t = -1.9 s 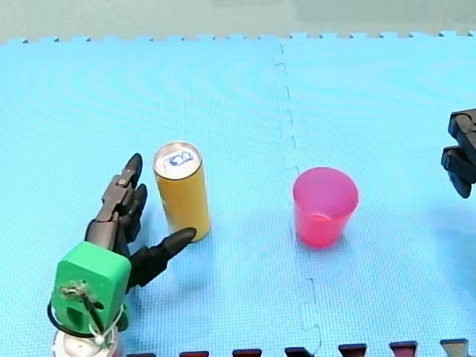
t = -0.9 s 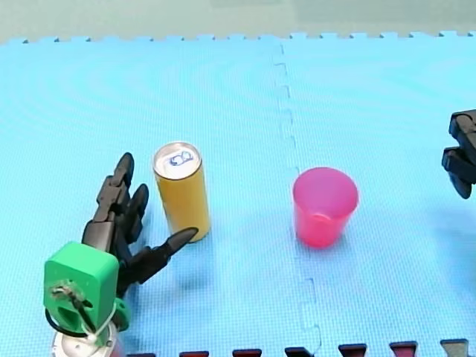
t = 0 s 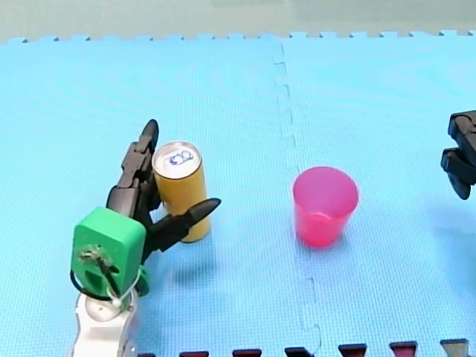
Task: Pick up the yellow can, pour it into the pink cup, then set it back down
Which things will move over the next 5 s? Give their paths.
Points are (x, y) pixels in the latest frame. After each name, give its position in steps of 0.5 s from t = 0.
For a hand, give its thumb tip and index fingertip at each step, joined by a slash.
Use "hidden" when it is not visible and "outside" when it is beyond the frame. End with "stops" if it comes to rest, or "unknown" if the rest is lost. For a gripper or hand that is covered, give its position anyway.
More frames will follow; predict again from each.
yellow can: (182, 192) (188, 190) (205, 188) (204, 185) (201, 186) (205, 163) (217, 137) (211, 121) (205, 109) (226, 92) (261, 92)
left robot hand: (219, 202)/(153, 121) (229, 187)/(167, 105) (236, 181)/(190, 104) (231, 176)/(204, 120) (226, 175)/(198, 121) (224, 153)/(198, 96) (239, 128)/(211, 67) (242, 121)/(213, 56) (242, 118)/(215, 49) (266, 113)/(249, 35) (299, 121)/(295, 38)
right robot hand: (466, 198)/(446, 167) (465, 199)/(445, 168) (466, 196)/(446, 166) (470, 196)/(448, 164) (468, 198)/(447, 167) (464, 199)/(443, 168) (461, 200)/(441, 169) (455, 203)/(435, 172) (451, 204)/(430, 173) (446, 202)/(426, 171) (444, 200)/(423, 170)

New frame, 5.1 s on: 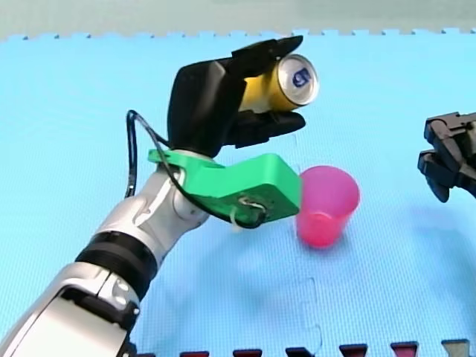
yellow can: (266, 92) (272, 114) (268, 115) (268, 116) (269, 117) (262, 112) (258, 106) (257, 103) (241, 109) (214, 128) (173, 166)
left robot hand: (303, 122)/(301, 39) (305, 149)/(323, 74) (299, 153)/(323, 81) (300, 154)/(323, 80) (300, 155)/(324, 82) (292, 153)/(321, 84) (291, 150)/(321, 84) (291, 146)/(318, 78) (281, 142)/(289, 71) (258, 144)/(237, 68) (215, 177)/(180, 110)
right robot hand: (444, 200)/(423, 170) (439, 202)/(419, 172) (439, 202)/(420, 172) (440, 202)/(420, 173) (442, 202)/(421, 173) (442, 201)/(421, 170) (441, 200)/(421, 170) (443, 200)/(422, 170) (450, 202)/(427, 171) (451, 205)/(429, 174) (453, 205)/(430, 174)

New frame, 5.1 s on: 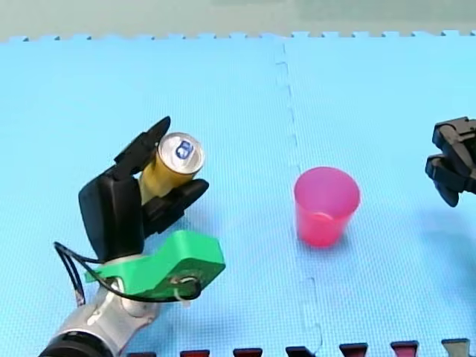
yellow can: (165, 174) (159, 182) (154, 189) (160, 193) (163, 179) (177, 179) (185, 187) stops
left robot hand: (207, 184)/(169, 118) (196, 186)/(153, 125) (186, 189)/(137, 133) (182, 188)/(133, 137) (179, 174)/(129, 123) (198, 175)/(149, 120) (214, 186)/(168, 127) (219, 191)/(176, 132) (216, 189)/(173, 135) (216, 200)/(166, 148) (212, 203)/(153, 137)
right robot hand: (454, 205)/(431, 174) (455, 206)/(433, 175) (457, 206)/(435, 175) (458, 207)/(437, 176) (459, 202)/(437, 171) (458, 200)/(438, 170) (458, 201)/(438, 171) (460, 203)/(438, 172) (463, 203)/(443, 173) stops

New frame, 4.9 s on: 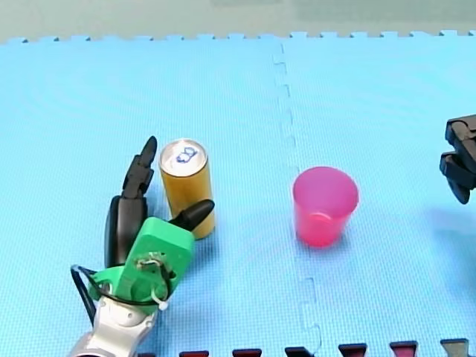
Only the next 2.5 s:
left robot hand: (213, 203)/(154, 138) (209, 202)/(150, 135) (211, 203)/(156, 134) (207, 219)/(156, 152) (198, 224)/(150, 158) (190, 220)/(141, 156)
right robot hand: (464, 202)/(445, 172) (457, 202)/(437, 171) (443, 194)/(423, 164) (437, 190)/(418, 160) stops

